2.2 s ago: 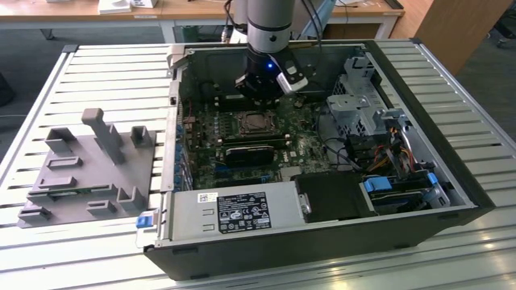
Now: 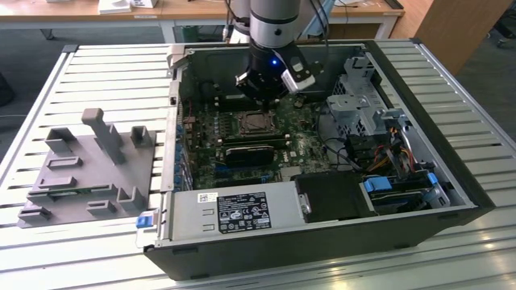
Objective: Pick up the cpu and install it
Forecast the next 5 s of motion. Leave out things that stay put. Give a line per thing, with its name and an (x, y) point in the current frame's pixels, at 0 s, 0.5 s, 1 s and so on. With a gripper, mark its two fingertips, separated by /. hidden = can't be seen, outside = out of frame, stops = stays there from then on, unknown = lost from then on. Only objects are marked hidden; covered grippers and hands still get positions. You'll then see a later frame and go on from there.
gripper: (264, 117)/(264, 117) (265, 121)/(264, 121) (265, 124)/(265, 124) (265, 127)/(265, 127) (263, 128)/(263, 128) (261, 131)/(261, 131) (256, 132)/(256, 132) (256, 134)/(255, 134) (255, 136)/(255, 136) stops

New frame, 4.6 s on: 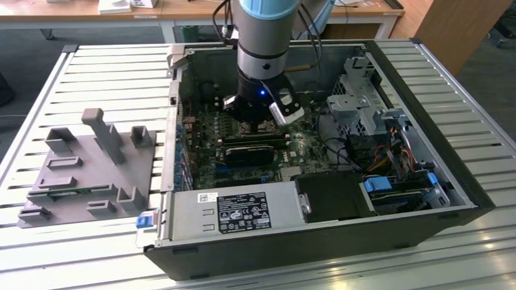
gripper: (254, 136)/(253, 136) (251, 138)/(251, 138) (248, 139)/(248, 139) (246, 141)/(245, 141) (245, 142)/(245, 142) (244, 142)/(243, 142) (242, 143)/(242, 143) stops

